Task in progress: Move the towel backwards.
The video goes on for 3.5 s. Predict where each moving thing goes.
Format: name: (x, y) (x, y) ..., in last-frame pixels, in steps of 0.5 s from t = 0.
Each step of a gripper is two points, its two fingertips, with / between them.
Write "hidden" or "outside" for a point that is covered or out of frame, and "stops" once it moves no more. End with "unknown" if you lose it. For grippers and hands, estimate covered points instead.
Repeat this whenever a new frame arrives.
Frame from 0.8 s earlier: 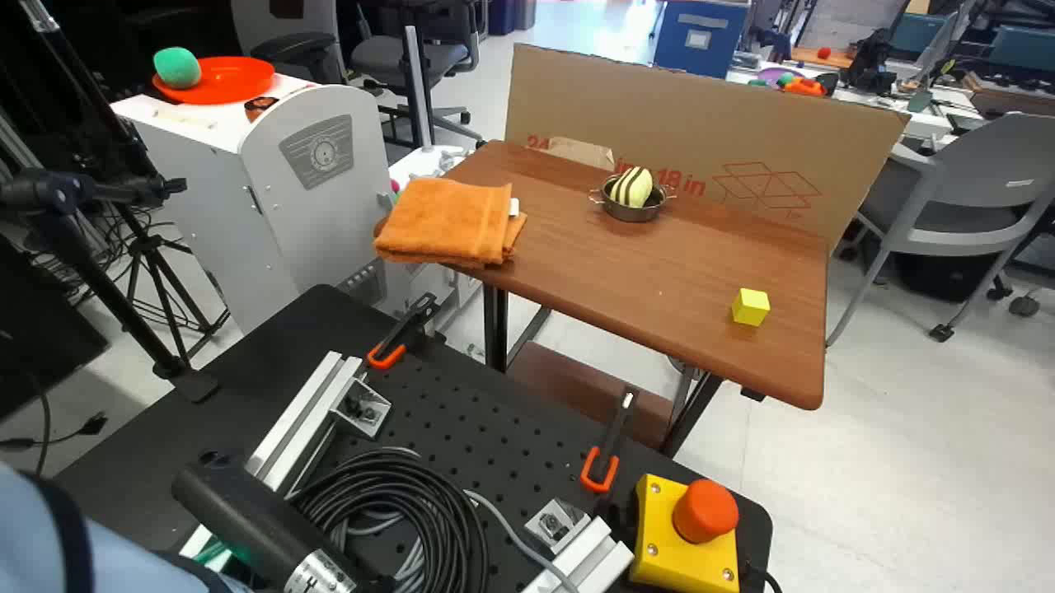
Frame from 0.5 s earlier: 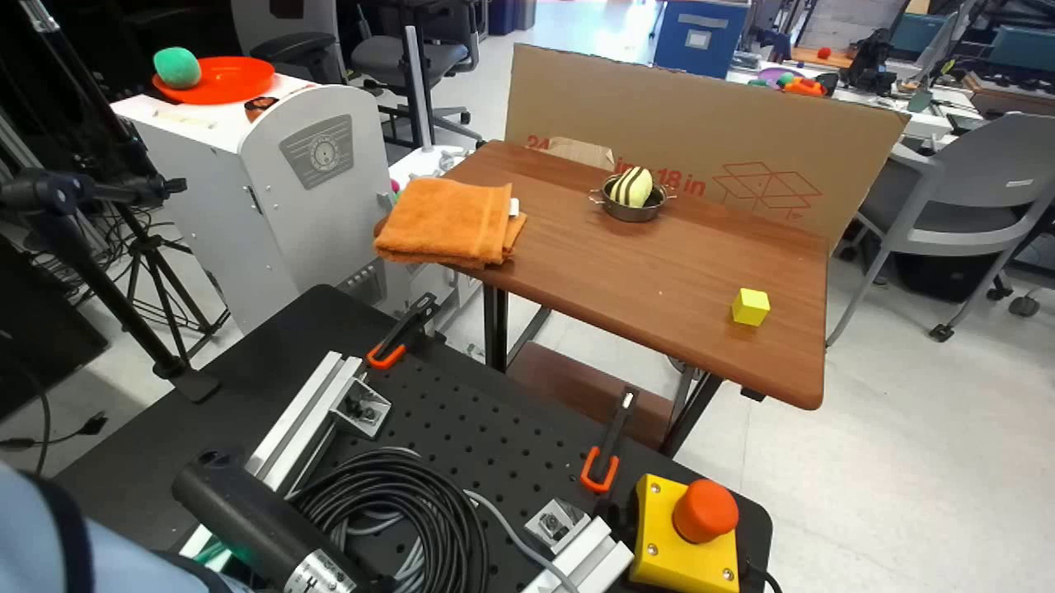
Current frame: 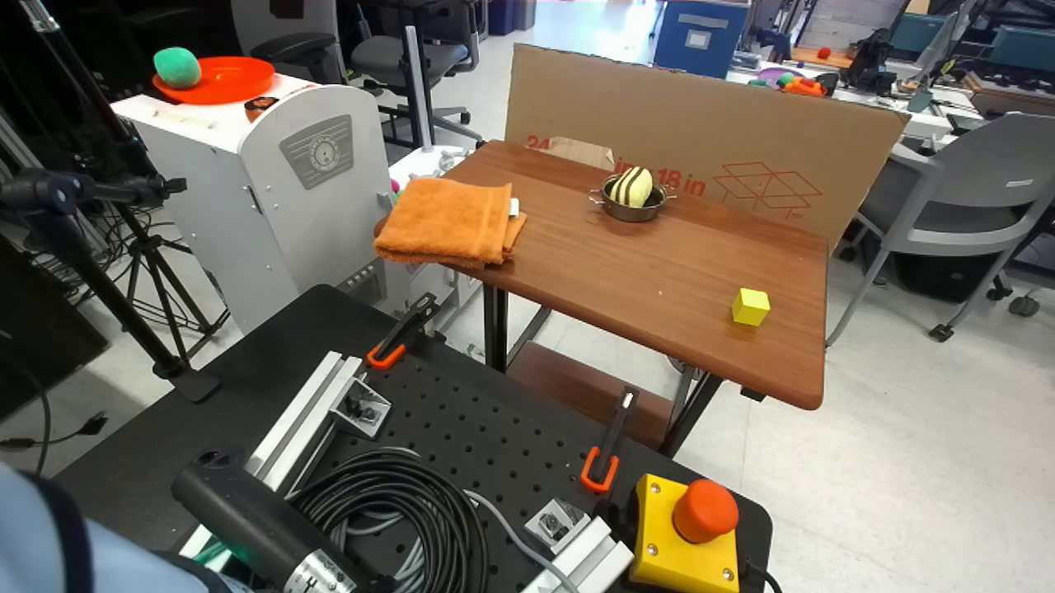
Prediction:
orange towel: (450, 221) (450, 221) (450, 221) (450, 221) (450, 224) (467, 199) (495, 172) (490, 161)
black two-finger gripper: outside outside (358, 89)/(425, 115) (396, 160)/(461, 185) (412, 227)/(473, 242) (439, 205)/(490, 215) (467, 174)/(510, 184) (457, 156)/(503, 168)

